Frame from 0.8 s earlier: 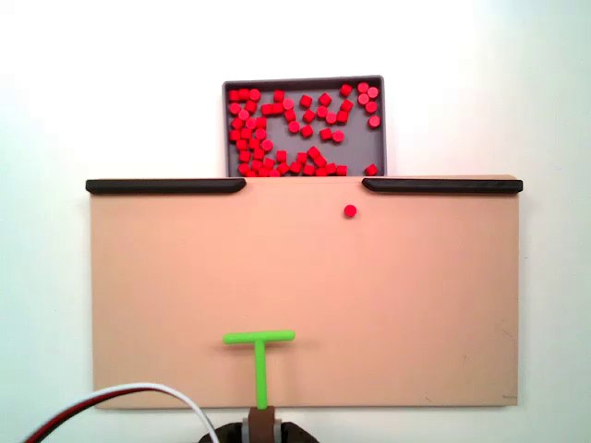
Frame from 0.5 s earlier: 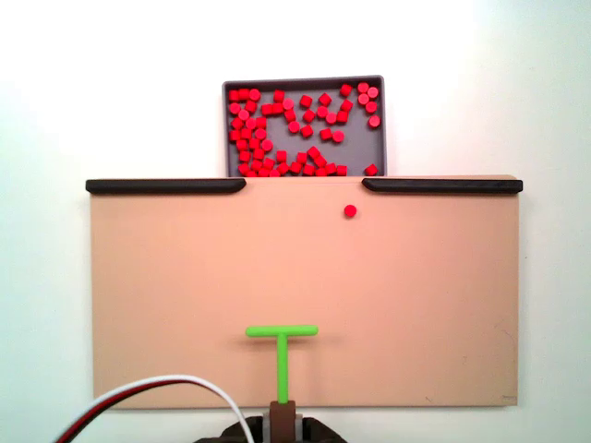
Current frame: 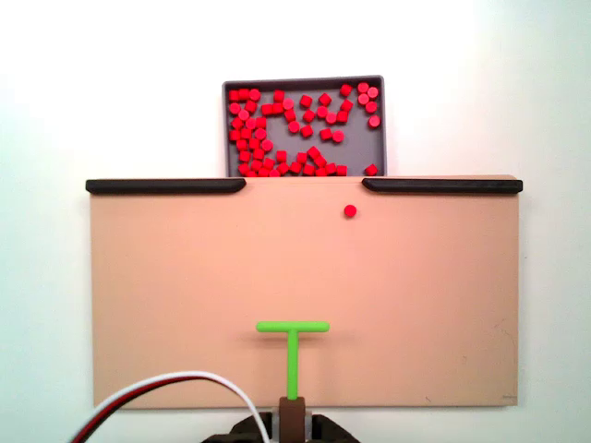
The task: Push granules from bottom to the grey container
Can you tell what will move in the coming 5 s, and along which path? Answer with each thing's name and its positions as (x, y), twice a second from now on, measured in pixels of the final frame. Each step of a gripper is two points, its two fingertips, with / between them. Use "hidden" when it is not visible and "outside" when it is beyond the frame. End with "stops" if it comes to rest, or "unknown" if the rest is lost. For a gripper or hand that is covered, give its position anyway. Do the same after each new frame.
green T-shaped pusher with brown handle: (293, 381) (294, 381) (297, 381) (298, 380) (299, 379) (298, 379) (300, 379) (308, 356) (322, 320) (330, 298) (332, 290)
black robot gripper: (275, 413)/(309, 414) (277, 413)/(311, 414) (280, 413)/(315, 415) (280, 413)/(315, 415) (280, 413)/(315, 415) (280, 413)/(315, 414) (282, 413)/(317, 414) (292, 388)/(327, 389) (309, 349)/(342, 348) (317, 325)/(350, 323) (319, 316)/(351, 314)

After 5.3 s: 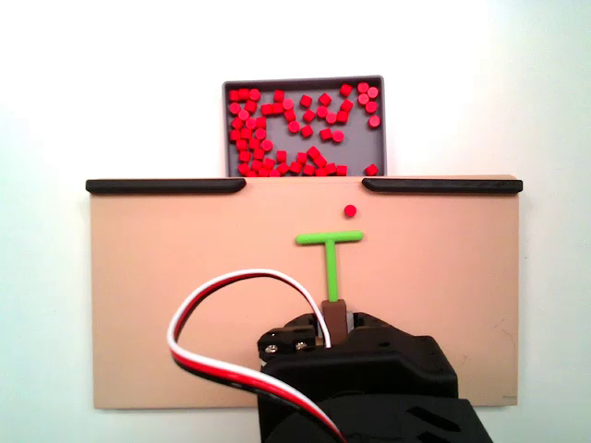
red cylindrical granule: (350, 211) (350, 211) (350, 211) (349, 197) (347, 183) (347, 128) stops
green T-shaped pusher with brown handle: (332, 288) (332, 288) (336, 276) (334, 260) (321, 247) (313, 236) (308, 220) (306, 194) (302, 218) (305, 293) (309, 372)
black robot gripper: (319, 315)/(352, 313) (319, 315)/(352, 313) (323, 302)/(355, 300) (320, 286)/(353, 285) (306, 272)/(338, 271) (299, 261)/(331, 260) (295, 246)/(327, 244) (292, 221)/(324, 219) (288, 248)/(322, 246) (289, 326)/(326, 325) (292, 409)/(332, 408)

